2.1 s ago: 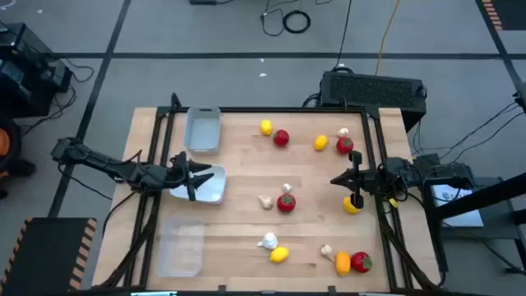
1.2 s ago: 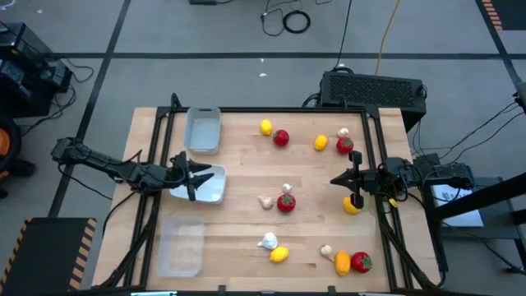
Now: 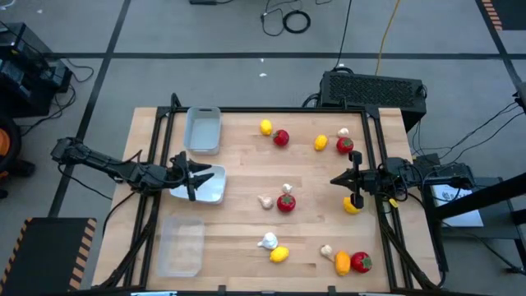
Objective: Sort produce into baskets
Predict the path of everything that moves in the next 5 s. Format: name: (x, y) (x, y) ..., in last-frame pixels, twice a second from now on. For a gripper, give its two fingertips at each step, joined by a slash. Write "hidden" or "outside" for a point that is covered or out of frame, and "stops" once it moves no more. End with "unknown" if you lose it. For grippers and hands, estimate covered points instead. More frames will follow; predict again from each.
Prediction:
robot's left gripper: (212, 167)/(214, 175) (212, 167)/(214, 175) (212, 167)/(214, 175) (213, 169)/(214, 175) (221, 168)/(221, 177) (268, 187)/(267, 198) (291, 194)/(290, 205) (297, 195)/(297, 212) (296, 193)/(296, 212) (292, 195)/(291, 213) (287, 194)/(286, 212)
robot's right gripper: (330, 182)/(330, 182) (330, 182)/(330, 182) (330, 182)/(330, 182) (330, 182)/(330, 182) (336, 176)/(336, 176) (334, 181)/(333, 178) (316, 200)/(315, 196) (311, 210)/(311, 210) stops

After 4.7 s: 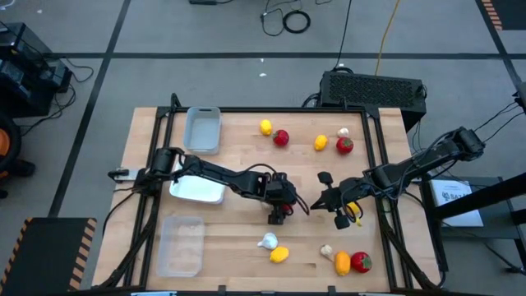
red tomato: (284, 206) (283, 206) (281, 205) (279, 205) hidden (202, 123) (202, 130) (201, 136) stops
robot's left gripper: (290, 194)/(288, 212) (286, 194)/(285, 212) (285, 193)/(283, 210) (285, 185)/(284, 201) (239, 138)/(243, 154) (203, 115)/(214, 126) (200, 110)/(213, 123) (236, 112)/(246, 128) (278, 128)/(283, 146) (282, 124)/(288, 141) (275, 126)/(282, 142)

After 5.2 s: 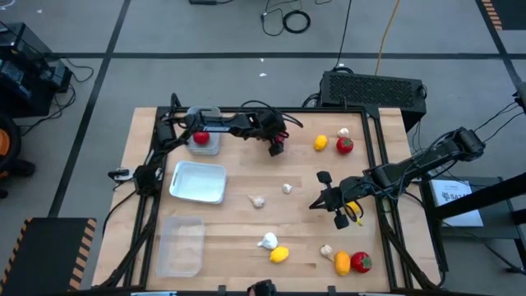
red tomato: (278, 137) (275, 137) (270, 131) (258, 125) (217, 121) (199, 118) (201, 124) (202, 127) hidden (207, 127) (206, 127)
robot's left gripper: (275, 127)/(282, 143) (273, 129)/(279, 144) (273, 130)/(278, 143) (254, 113)/(261, 127) (209, 111)/(218, 123) (193, 112)/(206, 122) (194, 111)/(208, 121) (225, 115)/(236, 129) (275, 140)/(276, 160) (282, 163)/(279, 185) (276, 155)/(275, 176)
robot's right gripper: (309, 208)/(309, 208) (309, 208)/(309, 208) (309, 208)/(309, 208) (309, 208)/(309, 208) (309, 208)/(309, 208) (309, 208)/(309, 208) (309, 208)/(309, 208) (309, 208)/(309, 208) (311, 208)/(311, 208) (334, 163)/(334, 163) (344, 145)/(347, 141)

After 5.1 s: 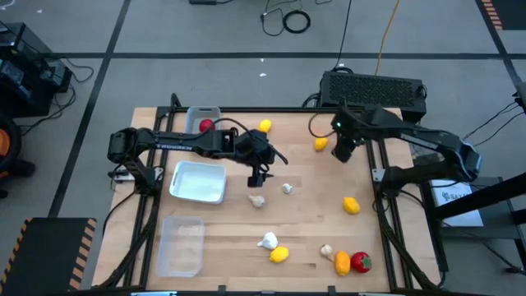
red tomato: hidden (344, 146) (344, 146) (344, 146) (345, 146) (346, 145) (346, 145) (347, 145) (314, 140) (259, 132) (218, 129)
robot's left gripper: (275, 155)/(273, 176) (273, 156)/(271, 176) (271, 157)/(269, 177) (270, 156)/(268, 176) (270, 156)/(268, 176) (270, 156)/(269, 176) (269, 156)/(268, 176) (260, 155)/(260, 174) (231, 126)/(237, 146) (211, 103)/(224, 117) (191, 88)/(208, 98)
robot's right gripper: (344, 143)/(348, 139) (346, 147)/(353, 137) (348, 146)/(356, 132) (344, 140)/(355, 130) (340, 145)/(351, 136) (340, 150)/(351, 142) (339, 152)/(350, 144) (340, 152)/(349, 144) (313, 138)/(321, 129) (248, 130)/(252, 119) (207, 132)/(211, 122)

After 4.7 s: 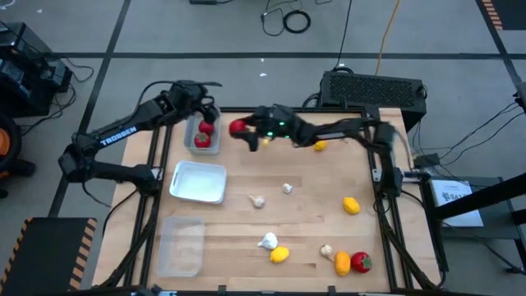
red tomato: (238, 128) (205, 130) (204, 130) (207, 133) (210, 135) hidden hidden hidden hidden hidden hidden
robot's left gripper: (198, 90)/(214, 102) (192, 87)/(209, 98) (192, 87)/(209, 98) (192, 87)/(208, 98) (194, 92)/(210, 103) (218, 116)/(229, 130) (243, 135)/(248, 155) (247, 137)/(251, 158) (248, 140)/(250, 161) stops
robot's right gripper: (231, 131)/(235, 122) (199, 132)/(203, 123) (198, 132)/(204, 121) (199, 132)/(206, 120) (234, 146)/(240, 131) (285, 190)/(284, 172) (321, 226)/(326, 204) (366, 265)/(367, 242) (370, 277)/(365, 253) (366, 274)/(363, 251) (361, 273)/(361, 251)

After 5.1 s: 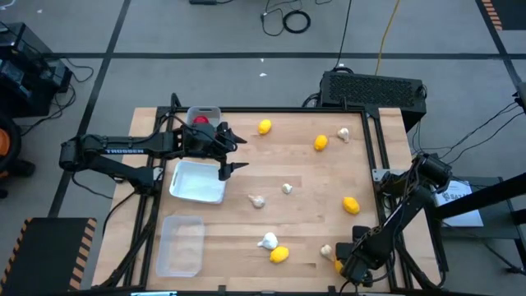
red tomato: hidden hidden hidden (281, 166) (257, 141) (221, 123) (207, 122) (205, 124) (203, 125) (206, 120) (208, 119)
robot's left gripper: (247, 143)/(249, 163) (247, 143)/(249, 164) (243, 138)/(246, 159) (234, 131)/(240, 150) (213, 105)/(226, 118) (195, 91)/(211, 100) (192, 89)/(208, 99) (191, 88)/(207, 98) (192, 90)/(208, 100) (191, 95)/(206, 106) (192, 112)/(205, 122)
robot's right gripper: (359, 271)/(359, 250) (359, 267)/(360, 248) (359, 244)/(359, 225) (297, 198)/(301, 181) (243, 139)/(252, 124) (209, 128)/(216, 116) (192, 126)/(200, 114) (192, 124)/(201, 111) (196, 127)/(206, 113) (214, 132)/(223, 116) (251, 126)/(260, 107)

